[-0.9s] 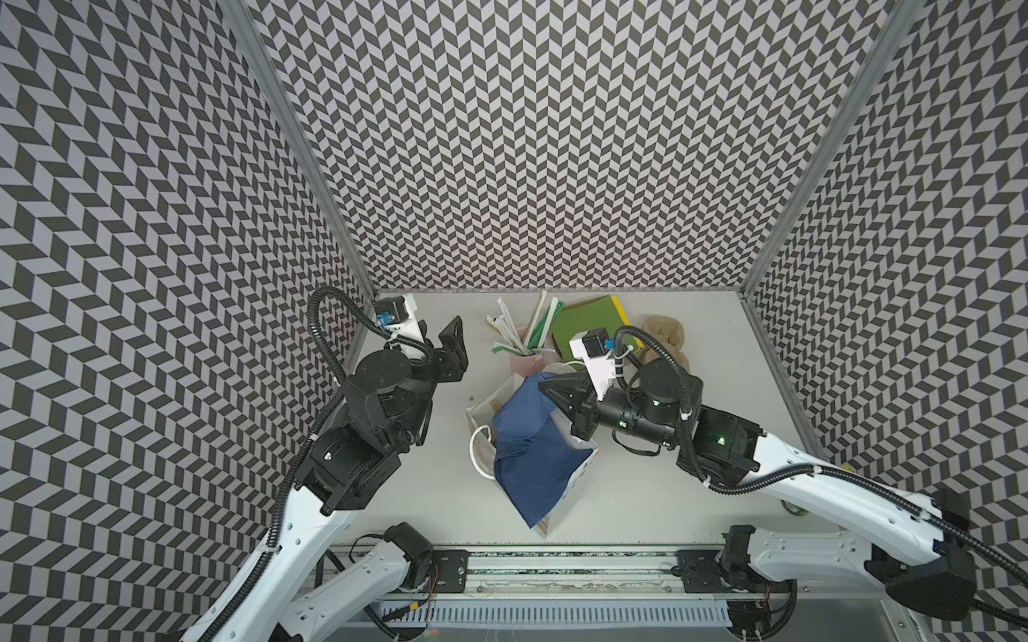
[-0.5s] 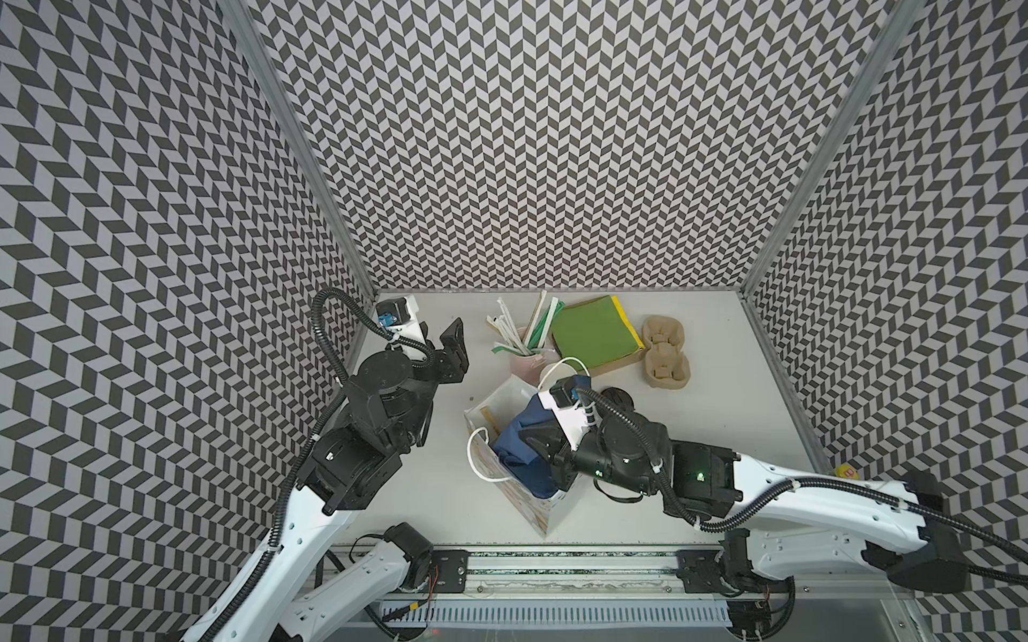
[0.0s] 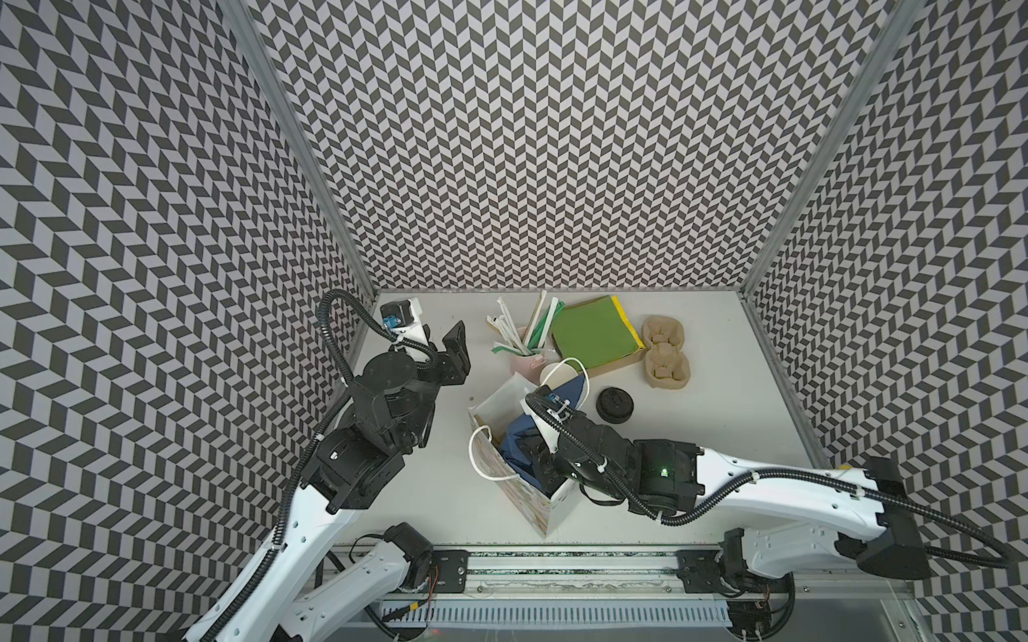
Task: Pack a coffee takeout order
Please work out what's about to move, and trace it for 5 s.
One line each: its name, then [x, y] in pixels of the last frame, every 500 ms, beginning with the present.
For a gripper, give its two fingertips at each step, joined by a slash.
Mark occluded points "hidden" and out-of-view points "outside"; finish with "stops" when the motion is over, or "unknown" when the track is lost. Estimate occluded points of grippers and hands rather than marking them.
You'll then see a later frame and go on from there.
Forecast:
left gripper: [461, 321]/[426, 326] [460, 321]/[424, 327] [458, 324]/[422, 329] [456, 328]/[420, 333] [452, 333]/[408, 339] [439, 346]/[393, 354] [429, 365]/[388, 371] [433, 368]/[399, 372] [437, 367]/[400, 370] [446, 364]/[408, 365] [448, 363]/[410, 364]
right gripper: [520, 445]/[525, 437] [525, 445]/[531, 437] [521, 419]/[527, 411] [506, 440]/[518, 429] [582, 374]/[621, 364] [659, 338]/[710, 336] [697, 354]/[745, 363] [687, 367]/[737, 376] stops

